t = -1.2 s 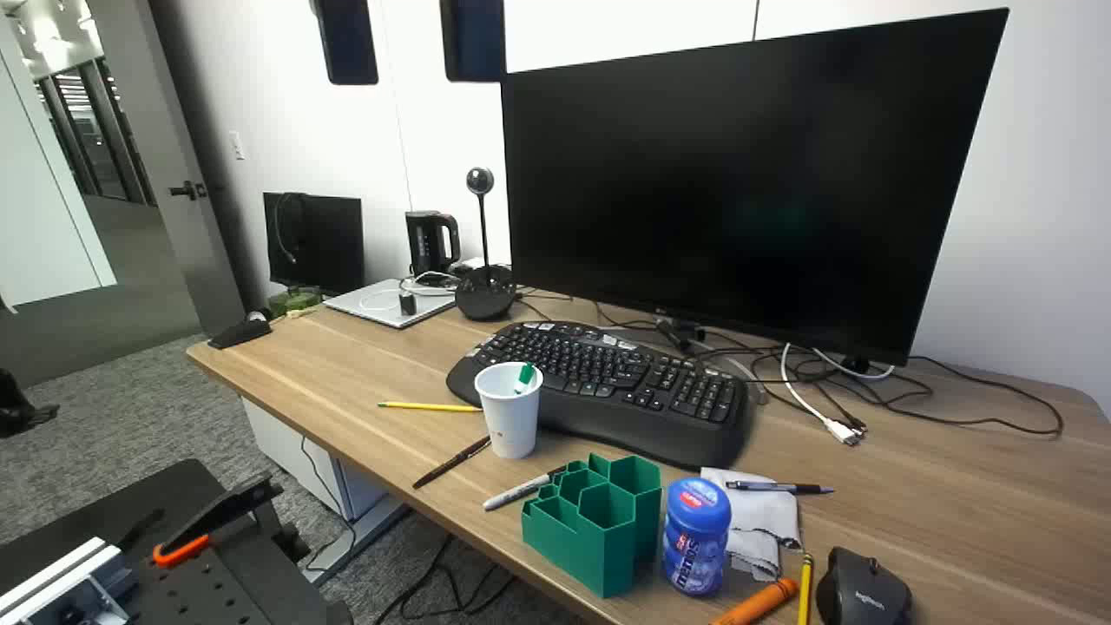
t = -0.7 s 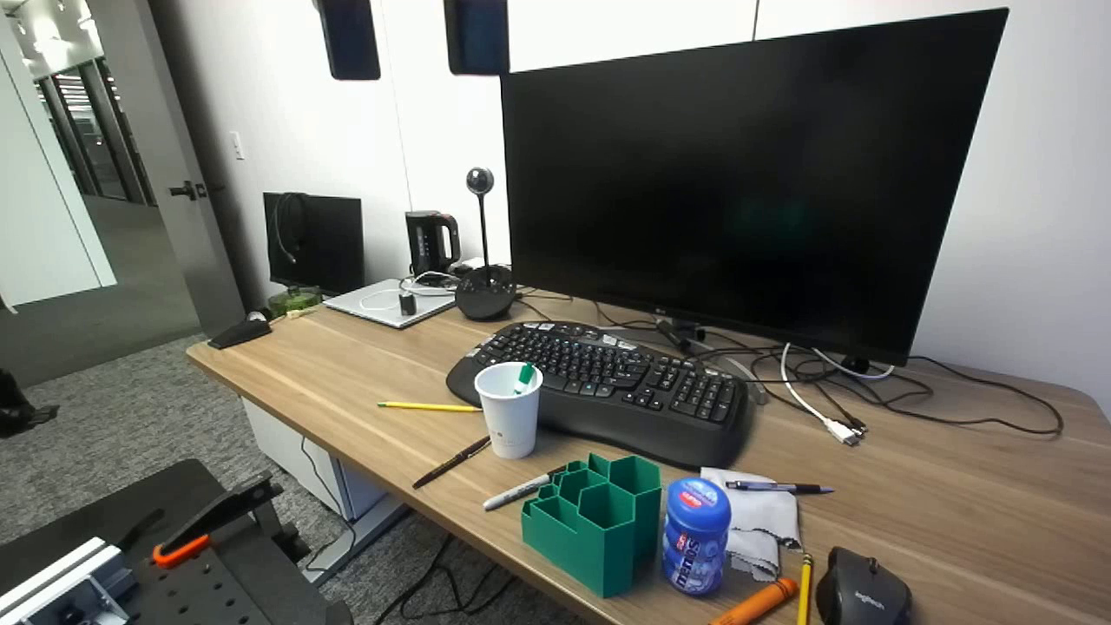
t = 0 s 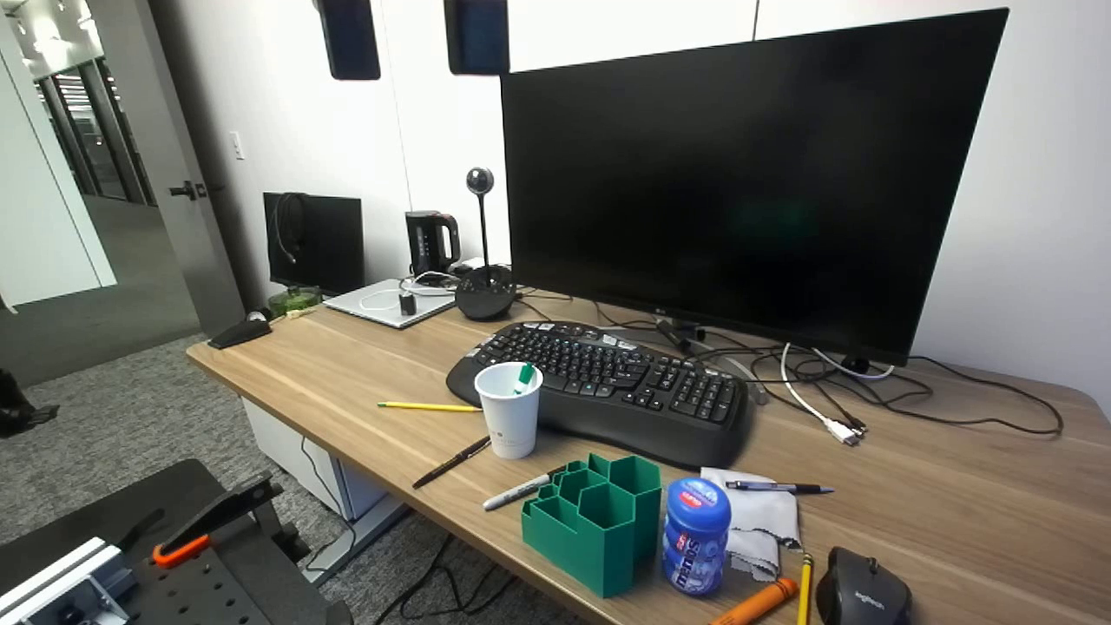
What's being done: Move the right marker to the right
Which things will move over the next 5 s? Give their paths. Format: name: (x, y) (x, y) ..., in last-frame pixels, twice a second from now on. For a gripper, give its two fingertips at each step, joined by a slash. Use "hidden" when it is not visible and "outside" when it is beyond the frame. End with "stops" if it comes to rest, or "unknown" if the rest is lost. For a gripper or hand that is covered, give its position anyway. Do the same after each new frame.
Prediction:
gripper: (481, 72)/(363, 80) (473, 88)/(359, 92) (447, 245)/(375, 230) (446, 357)/(400, 329) (473, 420)/(435, 385) (491, 487)/(454, 447) (475, 495)/(440, 459) (494, 503)/(459, 469) (512, 504)/(481, 472) (520, 506)/(502, 484) (516, 506)/(510, 499)

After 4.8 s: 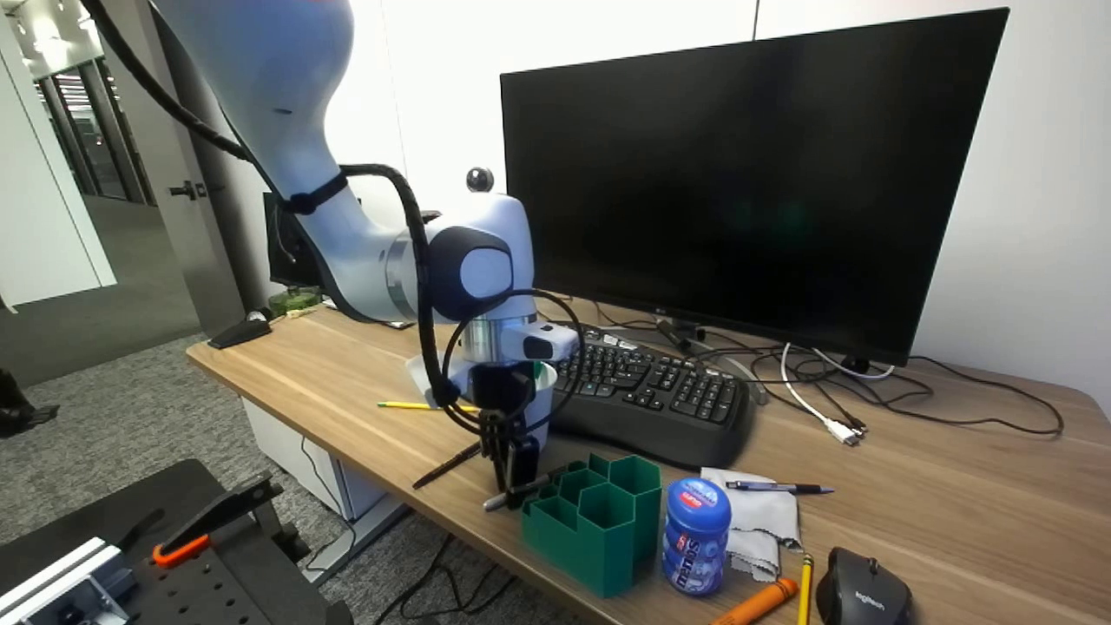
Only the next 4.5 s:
grey marker with black cap: (526, 488) (509, 499) (467, 486) (395, 446) (455, 419) (639, 404) (808, 472) (873, 543) hidden hidden
gripper: (517, 505)/(509, 494) (500, 515)/(494, 508) (451, 506)/(444, 499) (361, 457)/(351, 452) (411, 448)/(399, 444) (632, 415)/(618, 405) (788, 488)/(774, 474) (861, 623)/(848, 606) outside outside

